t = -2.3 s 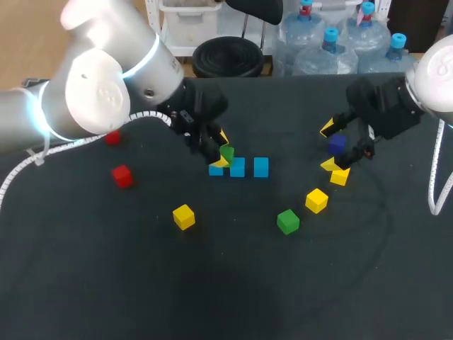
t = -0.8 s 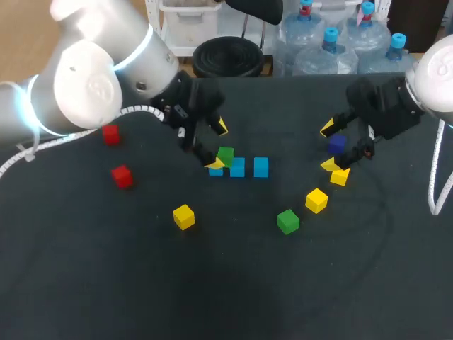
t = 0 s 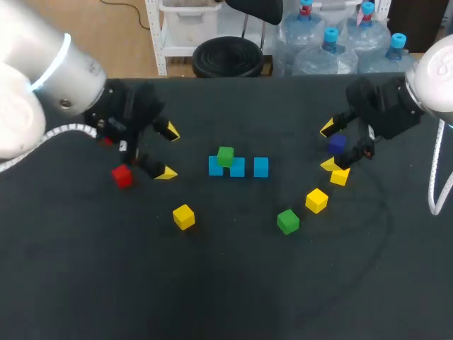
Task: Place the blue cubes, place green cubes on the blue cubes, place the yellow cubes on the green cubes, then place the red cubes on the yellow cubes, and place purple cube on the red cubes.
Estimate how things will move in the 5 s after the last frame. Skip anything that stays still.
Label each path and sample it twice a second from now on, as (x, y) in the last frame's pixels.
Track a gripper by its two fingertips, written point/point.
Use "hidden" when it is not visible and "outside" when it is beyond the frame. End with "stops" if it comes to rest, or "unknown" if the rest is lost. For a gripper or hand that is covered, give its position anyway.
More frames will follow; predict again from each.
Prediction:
green cube: (288, 222) (288, 222) (288, 222) (288, 222) (288, 222) (288, 222) (287, 225) (284, 210) (275, 181) (256, 164) (251, 159)
robot's left gripper: (176, 138)/(174, 173) (168, 142)/(167, 180) stops
robot's right gripper: (325, 166)/(324, 135) (325, 166)/(324, 135) (314, 196)/(304, 163) (309, 224)/(286, 193) (304, 234)/(279, 203) (304, 234)/(284, 206) (296, 228)/(288, 216) (292, 215)/(287, 204) (282, 183)/(280, 172) (261, 169)/(260, 157) (257, 159)/(256, 148)

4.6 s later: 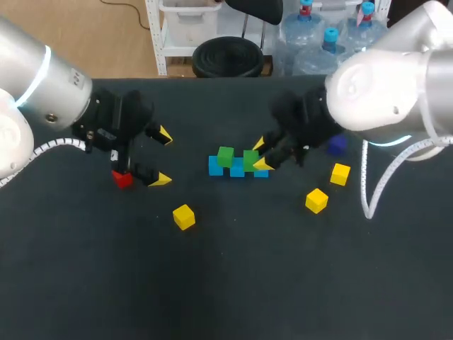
robot's right gripper: (257, 166)/(256, 154) (257, 159)/(256, 149) (256, 161)/(255, 150) (255, 159)/(255, 149) (255, 160)/(255, 150) (256, 160)/(255, 149) (255, 160)/(255, 150) (255, 161)/(255, 148) (255, 159)/(255, 149) (254, 159)/(254, 149) (254, 164)/(253, 145)

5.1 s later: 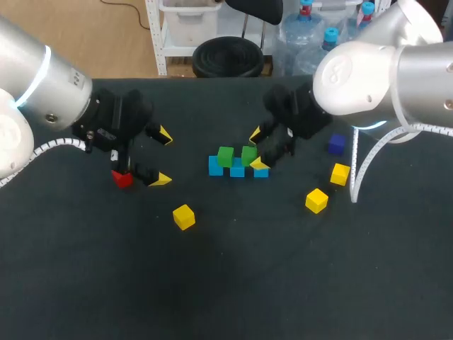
yellow cube: (316, 200) (316, 200) (316, 200) (316, 200) (316, 200) (316, 200) (316, 200) (316, 200) (316, 201) (315, 199) (308, 183)
robot's right gripper: (254, 165)/(254, 143) (258, 161)/(258, 131) (282, 161)/(281, 131) (301, 167)/(298, 135) (321, 175)/(320, 141) (334, 187)/(323, 152) (338, 200)/(315, 167) (336, 208)/(311, 177) (331, 208)/(310, 183) (323, 203)/(314, 193) (314, 182)/(308, 172)

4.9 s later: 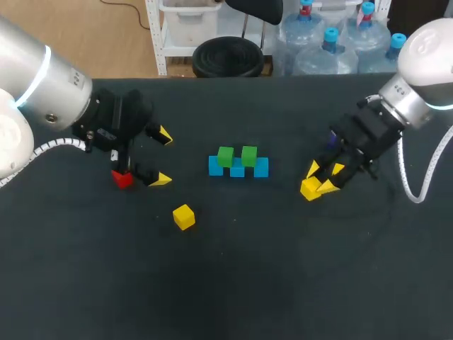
yellow cube: (311, 188) (292, 161) (269, 150) (254, 146) (242, 145) (238, 145) stops
robot's right gripper: (317, 190)/(310, 179) (297, 163)/(293, 152) (274, 154)/(273, 142) (251, 146)/(251, 135) (242, 147)/(242, 136) stops

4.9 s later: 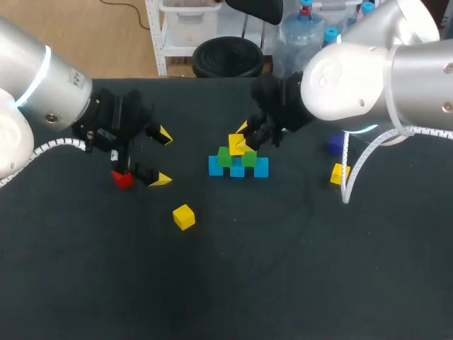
robot's right gripper: (240, 148)/(241, 137) (239, 148)/(240, 136) (238, 149)/(240, 134) (238, 152)/(241, 124) (265, 144)/(269, 113) (300, 156)/(307, 125) (332, 170)/(341, 141) (344, 180)/(354, 151) (345, 184)/(353, 157) (343, 181)/(349, 161) (343, 181)/(347, 168)

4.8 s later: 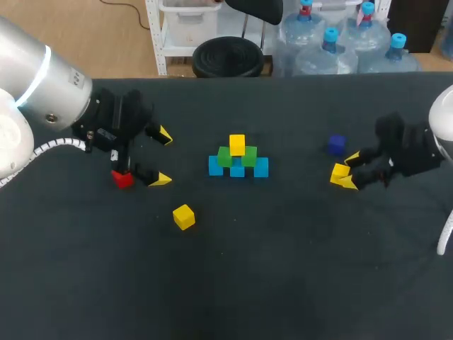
yellow cube: (340, 174) (335, 172) (327, 166) (306, 148) (282, 142) (270, 143) (258, 144) (256, 144) stops
robot's right gripper: (343, 183)/(348, 165) (343, 179)/(346, 170) (335, 169)/(336, 159) (312, 150)/(311, 140) (285, 143)/(284, 133) (271, 144)/(269, 133) (264, 147)/(262, 136) (261, 147)/(259, 137) stops

